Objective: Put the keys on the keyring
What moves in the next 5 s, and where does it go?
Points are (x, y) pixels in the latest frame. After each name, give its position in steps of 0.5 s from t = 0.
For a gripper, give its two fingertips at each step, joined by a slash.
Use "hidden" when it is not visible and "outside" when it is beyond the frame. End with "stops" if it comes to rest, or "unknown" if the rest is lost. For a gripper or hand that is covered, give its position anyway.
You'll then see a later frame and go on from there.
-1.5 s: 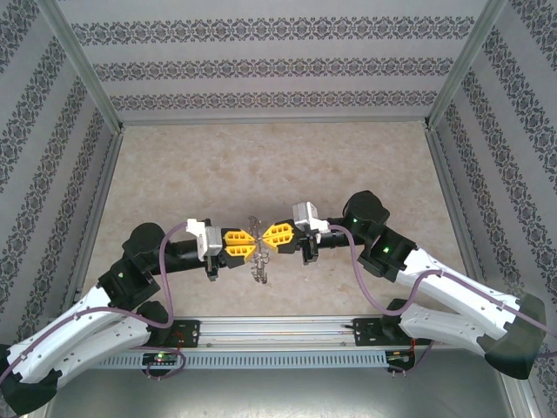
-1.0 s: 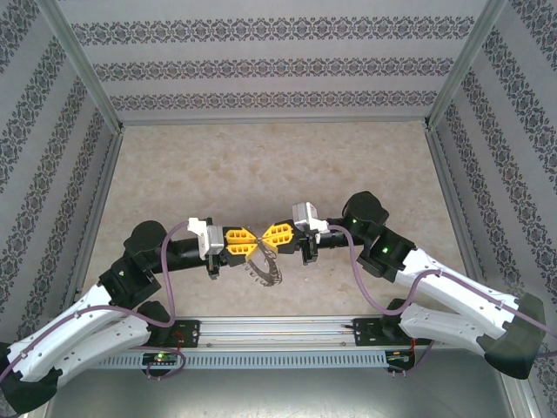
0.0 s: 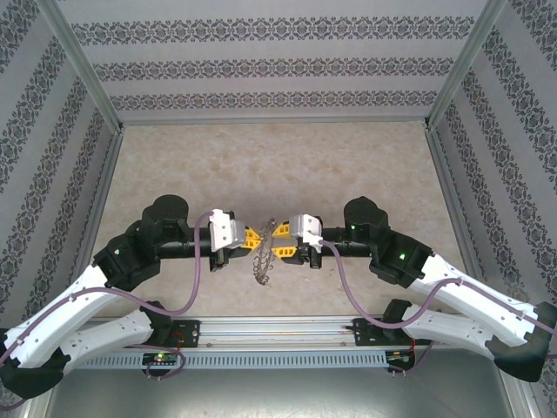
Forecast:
large metal keyring with small rings: (264, 253) (262, 258) (260, 264) (261, 263) (262, 262) (257, 259) (261, 257) (261, 254) (233, 253) (206, 253) (185, 252)
key with yellow tag: (256, 244) (255, 247) (255, 250) (256, 251) (256, 251) (254, 250) (256, 249) (249, 245) (218, 244) (187, 243) (168, 244)
robot's left gripper: (260, 241)/(261, 242) (258, 248)/(258, 249) (259, 249)/(259, 250) (258, 250)/(259, 254) (262, 244)/(262, 249) (261, 241)/(262, 247) (262, 244)/(263, 245) (254, 237)/(254, 238) (211, 226)/(212, 227) (190, 233)/(191, 233) (165, 238)/(166, 239)
robot's right gripper: (272, 249)/(273, 237) (267, 251)/(268, 241) (263, 251)/(263, 246) (267, 248)/(267, 248) (264, 245)/(264, 244) (262, 246)/(262, 245) (263, 246)/(263, 245) (275, 245)/(279, 215) (253, 183)/(270, 167) (206, 201)/(219, 180) (197, 230)/(207, 210)

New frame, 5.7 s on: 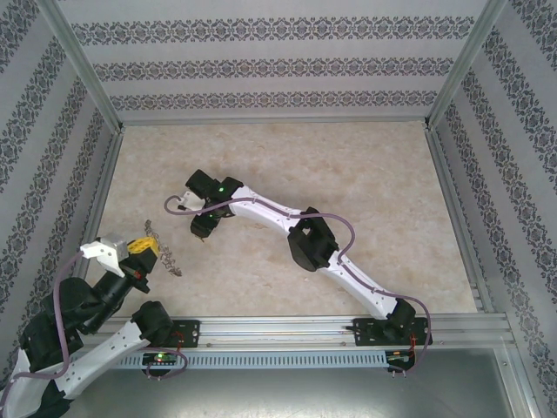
large metal keyring with small rings: (163, 249) (168, 253) (172, 258) (168, 258) (195, 251) (213, 251) (223, 254) stops
key with green tag: (204, 232) (199, 234) (195, 236) (221, 238) (269, 241) (286, 245) (292, 248) (292, 248) (292, 248) (292, 248) (292, 241)
key with yellow tag: (155, 247) (154, 247) (153, 247) (153, 247) (186, 244) (205, 245) (214, 247) (215, 250) stops
robot's left gripper: (156, 239)/(156, 240) (154, 239)/(155, 240) (154, 239)/(155, 240) (154, 240)/(155, 240) (186, 239)/(187, 240) (213, 238)/(214, 239) (218, 245)/(218, 245) stops
robot's right gripper: (199, 231)/(206, 219) (199, 231)/(205, 220) (195, 236)/(196, 233) (213, 237)/(213, 236) (277, 240)/(278, 239) (286, 241)/(294, 236) (288, 225)/(296, 218) (287, 239)/(296, 231) (290, 242)/(296, 237) (290, 242)/(293, 239) (291, 241)/(291, 240)

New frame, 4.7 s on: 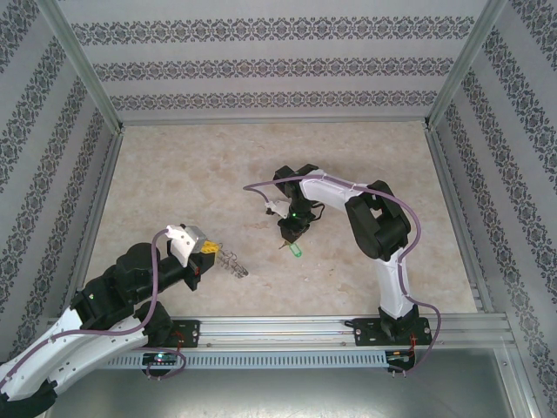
large metal keyring with small rings: (225, 258) (225, 257) (230, 260) (250, 267) (259, 266) (257, 266) (255, 266) (252, 269) (251, 270) (251, 269) (255, 268)
key with green tag: (292, 248) (292, 237) (278, 237) (266, 249) (262, 253) (258, 256) stops
key with yellow tag: (216, 251) (217, 251) (225, 254) (241, 260) stops
robot's left gripper: (219, 248)/(220, 248) (219, 247)/(219, 248) (228, 249)/(229, 249) (248, 255)/(248, 256) stops
robot's right gripper: (291, 242)/(293, 240) (291, 237)/(291, 237) (279, 234)/(279, 233) (268, 243)/(268, 242) (264, 251)/(264, 250) (259, 257)/(259, 256) stops

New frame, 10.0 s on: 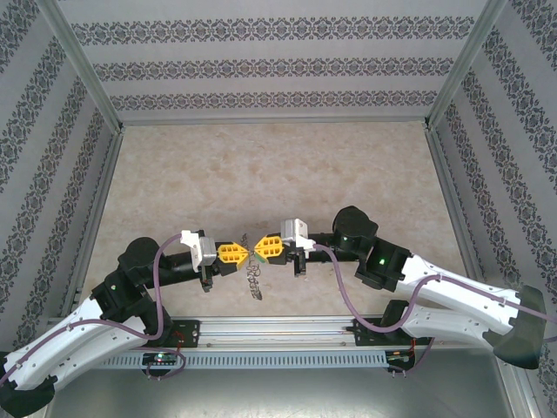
robot's right gripper: (255, 251)/(255, 250) (257, 251)/(257, 251) (256, 252)/(256, 251) (255, 252)/(255, 251) (254, 252)/(254, 251) (253, 254)/(253, 253) (251, 255)/(251, 254) (251, 258)/(251, 257) (254, 260)/(254, 260) (258, 266)/(258, 259) (266, 259)/(266, 246)

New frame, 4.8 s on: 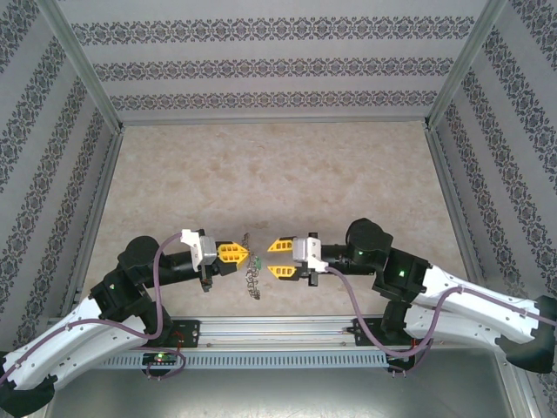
key with yellow tag: (243, 259) (242, 262) (243, 262) (243, 260) (245, 260) (247, 260) (248, 260) (247, 256) (248, 256) (249, 255) (249, 248)
robot's right gripper: (267, 267)/(268, 252) (259, 263)/(259, 251) (256, 263)/(255, 255) (253, 259)/(253, 258) (254, 251)/(254, 250) (258, 259)/(257, 252) (257, 256)/(257, 255) (256, 248)/(256, 248) (258, 258)/(258, 251) (258, 255)/(258, 254) (257, 248)/(257, 247)

